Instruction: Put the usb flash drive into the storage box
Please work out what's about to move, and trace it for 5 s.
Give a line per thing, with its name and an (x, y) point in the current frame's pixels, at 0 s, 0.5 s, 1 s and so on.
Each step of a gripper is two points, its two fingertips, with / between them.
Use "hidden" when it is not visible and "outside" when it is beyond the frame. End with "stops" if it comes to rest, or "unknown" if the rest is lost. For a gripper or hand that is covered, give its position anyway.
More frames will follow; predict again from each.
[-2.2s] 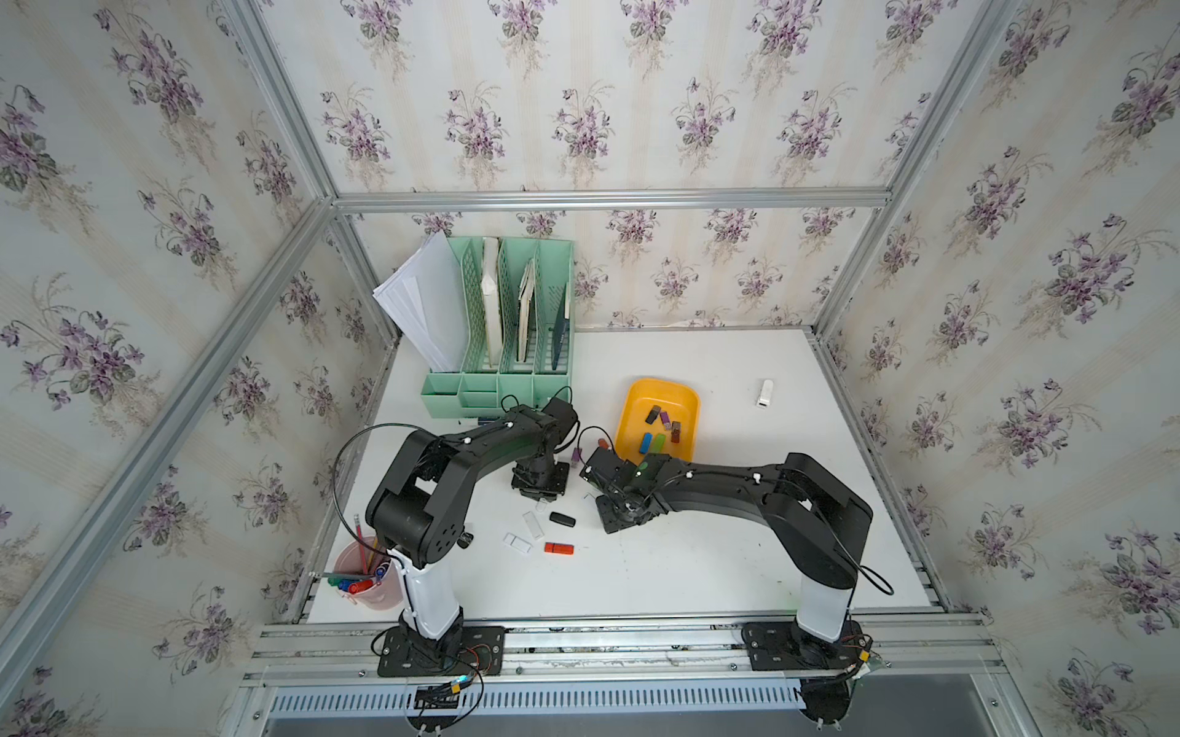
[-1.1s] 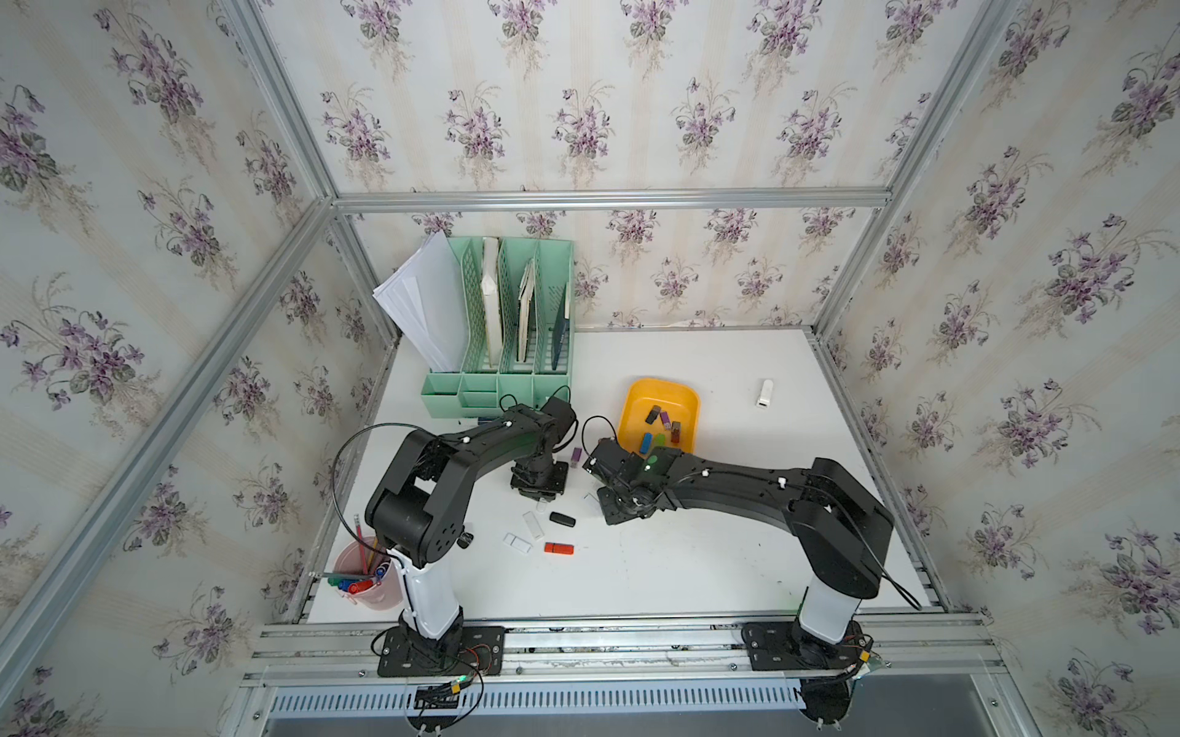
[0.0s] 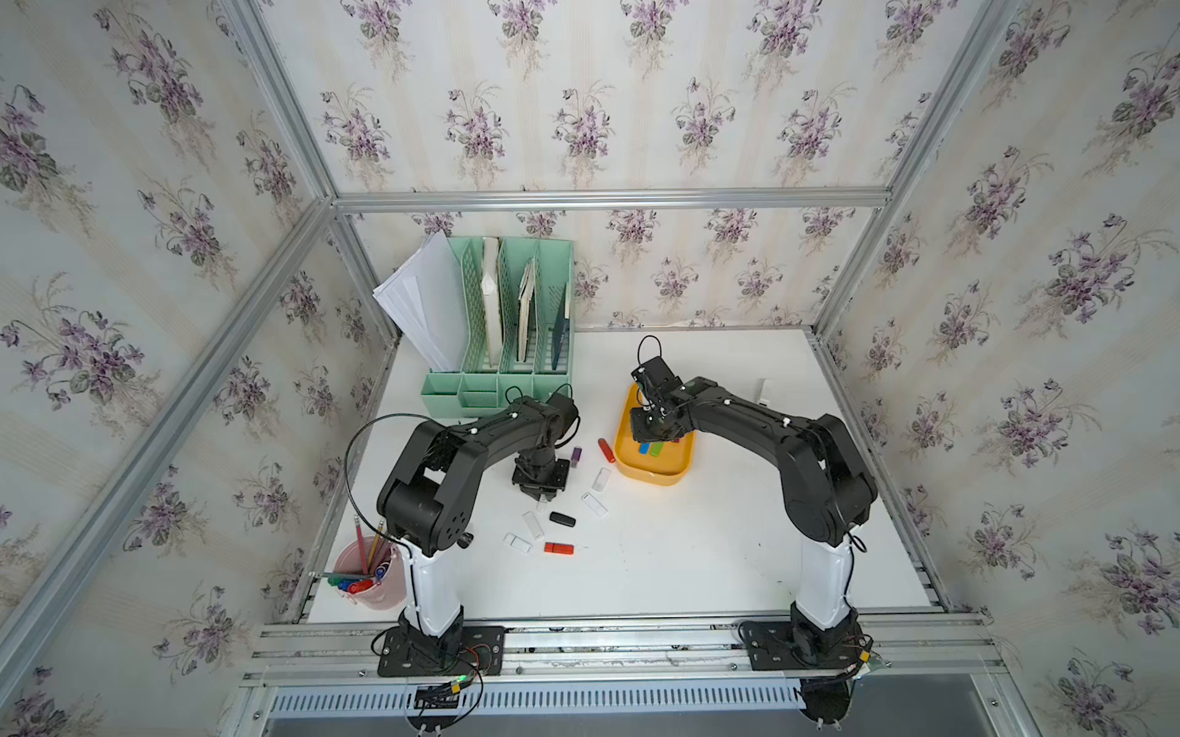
white flash drive: (544, 499) (544, 499) (544, 499) (544, 499) hidden hidden hidden hidden (633, 456) stops
robot's left gripper: (539, 499)/(550, 501) (538, 500)/(549, 501) (538, 500)/(549, 501) (539, 496)/(550, 498) (553, 457)/(563, 458) (581, 423)/(591, 425) (621, 415)/(631, 417) (637, 438)/(647, 440) (625, 451)/(639, 455) (625, 428)/(650, 436) (541, 474)/(576, 481)
robot's right gripper: (639, 433)/(647, 432) (630, 439)/(639, 438) (637, 437)/(645, 437) (635, 429)/(652, 428) (687, 413)/(706, 416) (711, 424)/(729, 427) (722, 440)/(740, 444) (725, 437)/(743, 441) (722, 438)/(740, 443) (721, 435)/(739, 440) (665, 452)/(687, 451)

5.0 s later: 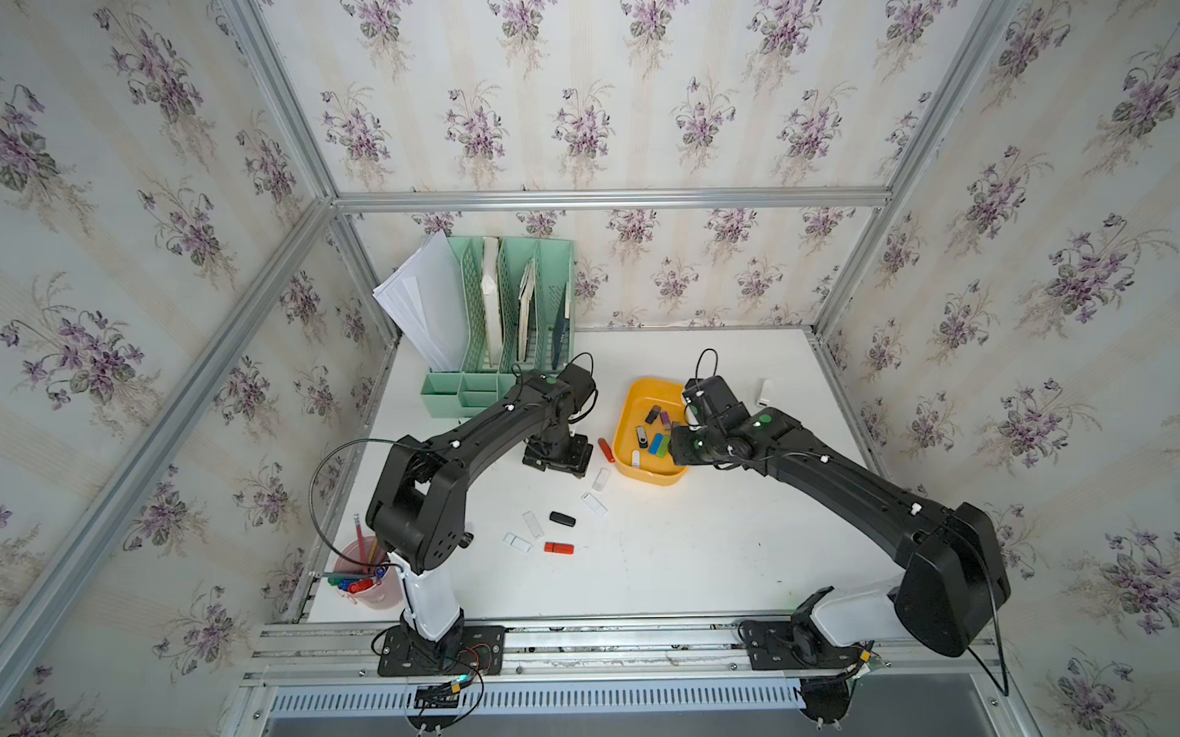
white flash drive: (533, 523) (533, 523) (533, 523) (533, 523) (533, 523) (535, 527) (531, 524) (506, 497) (487, 491) stops
robot's left gripper: (546, 468)/(580, 475) (511, 518)/(545, 518) (514, 521)/(543, 519) (517, 523)/(542, 522) (526, 526)/(546, 526) (531, 528)/(543, 528) (530, 524)/(539, 524) (501, 491)/(510, 490) (485, 489)/(495, 487) stops
robot's right gripper: (670, 448)/(692, 448) (648, 468)/(671, 467) (630, 480)/(653, 475) (612, 494)/(637, 484) (614, 497)/(639, 486) (615, 499)/(641, 487) (605, 513)/(630, 495) (576, 529)/(596, 507) (555, 527)/(573, 506) (556, 525)/(568, 510) (560, 521)/(567, 513)

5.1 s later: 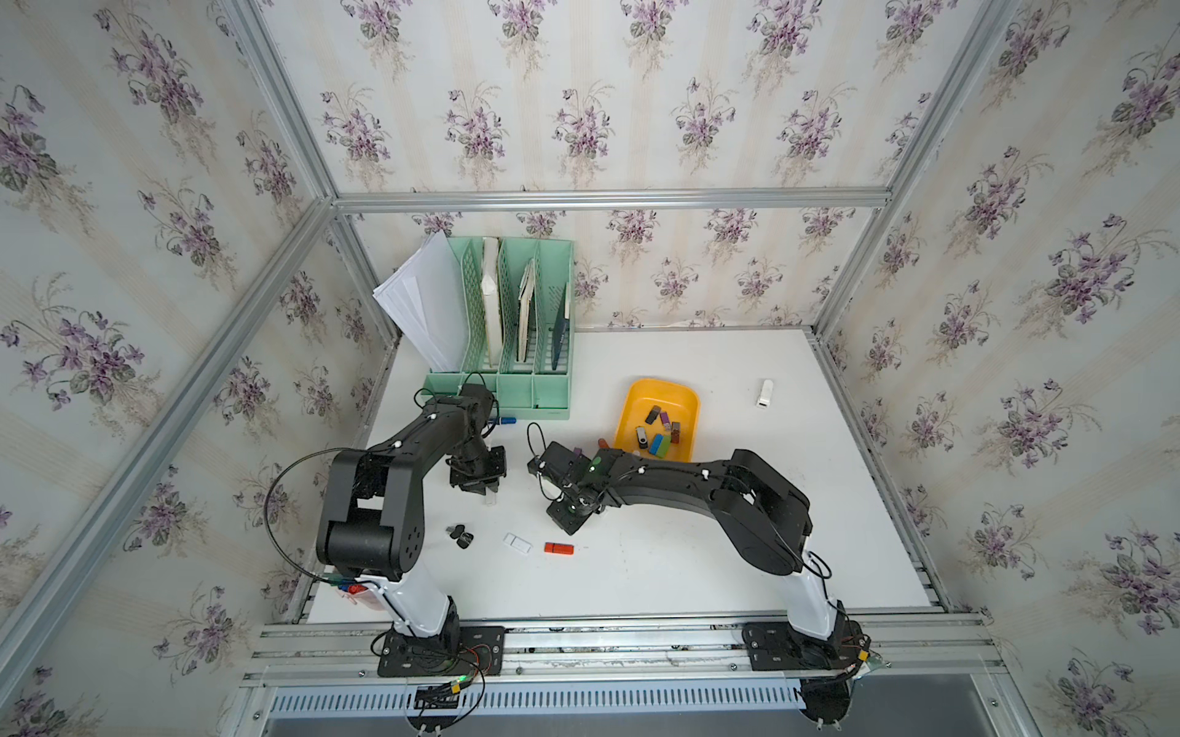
white flash drive: (489, 496) (494, 496) (502, 496) (511, 496) (524, 488) (552, 462) (601, 434) (632, 437) (631, 447) stops
robot's left gripper: (486, 492)/(496, 490) (489, 492)/(499, 490) (499, 493)/(509, 491) (512, 490)/(521, 490) (521, 489)/(530, 488) (545, 457)/(554, 457) (607, 423)/(615, 424) (635, 432)/(644, 433) (631, 441)/(639, 442) (629, 437)/(649, 440) (595, 416)/(623, 417)
robot's right gripper: (560, 520)/(567, 513) (574, 482)/(581, 476) (628, 426)/(635, 423) (639, 420)/(651, 417) (639, 418)/(645, 416) (666, 409)/(674, 409) (707, 419)/(718, 420) (726, 437)/(737, 439) (725, 439)/(735, 442) (718, 442)/(729, 444) (669, 455)/(707, 459)

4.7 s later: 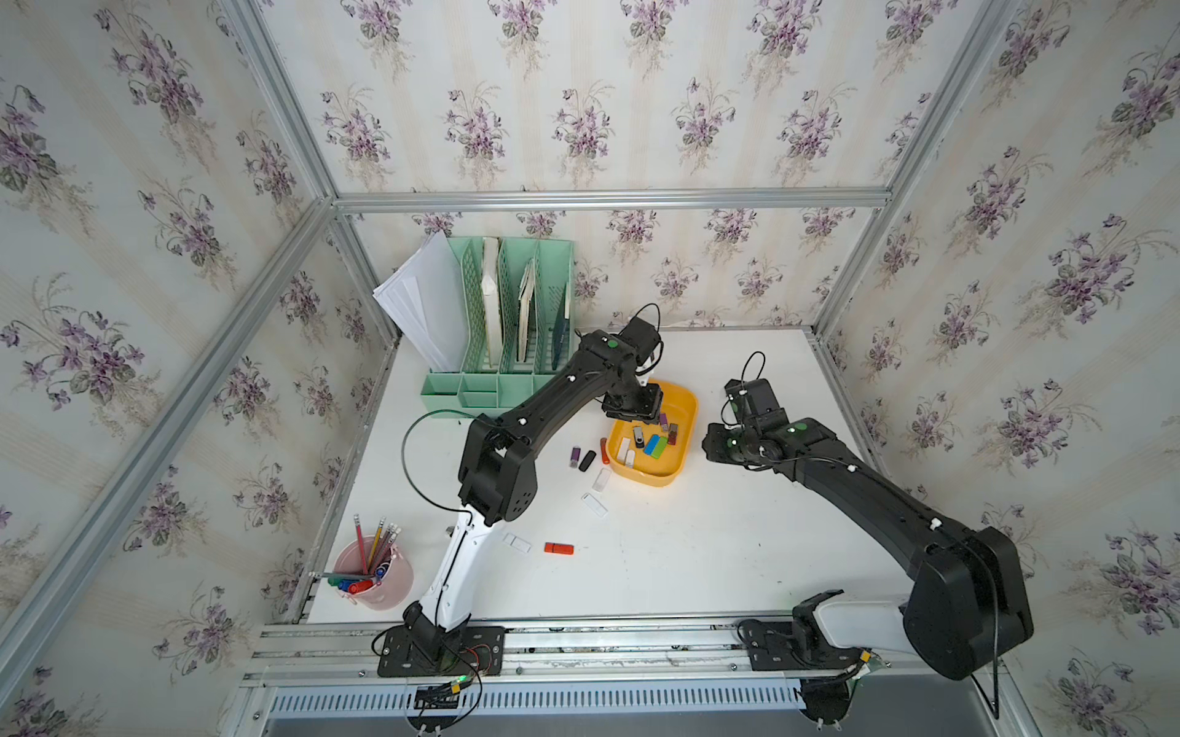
yellow storage box: (651, 431) (651, 431) (657, 431) (685, 430) (691, 429) (690, 431) (682, 439) stops
black and silver swivel flash drive: (638, 437) (638, 437) (643, 440) (670, 443) (677, 444) (677, 444) hidden (671, 461) stops
white flash drive: (631, 457) (631, 457) (637, 460) (682, 464) (693, 464) (694, 466) (699, 475) stops
white flash drive: (623, 450) (623, 450) (629, 453) (675, 459) (686, 461) (687, 462) (691, 472) stops
blue flash drive: (651, 444) (651, 444) (657, 446) (685, 441) (691, 440) (691, 440) hidden (684, 455) stops
robot's left gripper: (632, 417)/(657, 419) (581, 425)/(609, 426) (574, 431)/(602, 431) (570, 435)/(598, 435) (568, 437)/(598, 437) (561, 440)/(590, 440) (556, 443)/(585, 442) stops
robot's right gripper: (703, 444)/(717, 446) (664, 466)/(705, 470) (681, 465)/(726, 467) (727, 442)/(773, 444) (697, 410)/(719, 412) (661, 419)/(663, 420) (646, 441)/(648, 441) (659, 456)/(660, 456) (644, 447)/(646, 447) (655, 442)/(657, 441) (666, 434)/(667, 434)

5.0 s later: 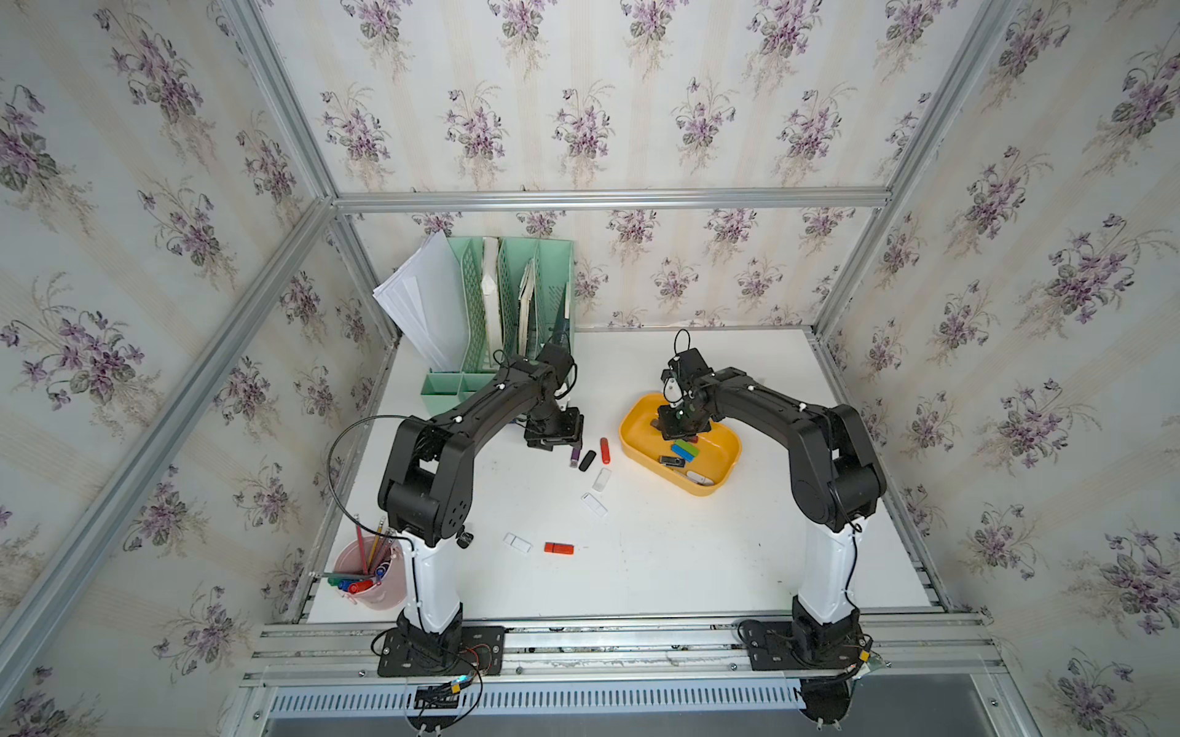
purple flash drive: (575, 455) (575, 455) (575, 455) (575, 455) (575, 455) (574, 455) (572, 456) (569, 457) (555, 460) (540, 463) (537, 464)
robot's left gripper: (553, 447)/(581, 446) (553, 448)/(581, 447) (553, 450)/(582, 449) (554, 447)/(582, 449) (553, 445)/(579, 448) (557, 450)/(583, 454) (562, 453)/(579, 456) (565, 455)/(575, 457) (552, 459)/(561, 460) (535, 465)/(545, 465) (532, 466)/(542, 466)
robot's right gripper: (666, 434)/(667, 434) (663, 445)/(664, 445) (673, 449)/(675, 448) (657, 420)/(674, 417) (658, 434)/(675, 431) (652, 441)/(669, 437) (636, 461)/(655, 454) (606, 505)/(628, 490) (596, 515)/(617, 499) (586, 516)/(606, 502) (588, 511)/(599, 503)

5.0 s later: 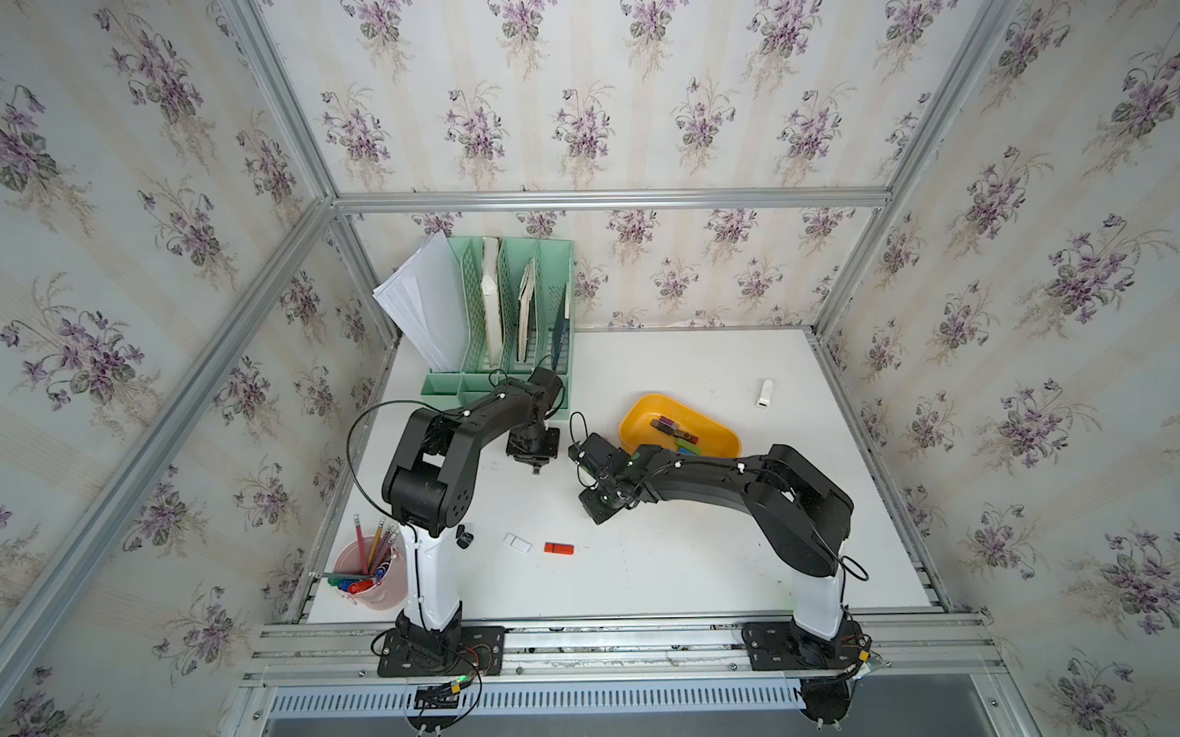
robot's right gripper: (588, 511)/(599, 503) (593, 508)/(600, 502) (607, 466)/(612, 464) (595, 501)/(609, 490) (582, 508)/(597, 496) (587, 507)/(599, 496) (587, 507)/(594, 500) (592, 501)/(599, 495) (635, 446)/(643, 441) (655, 442)/(663, 437) (654, 442)/(661, 438)

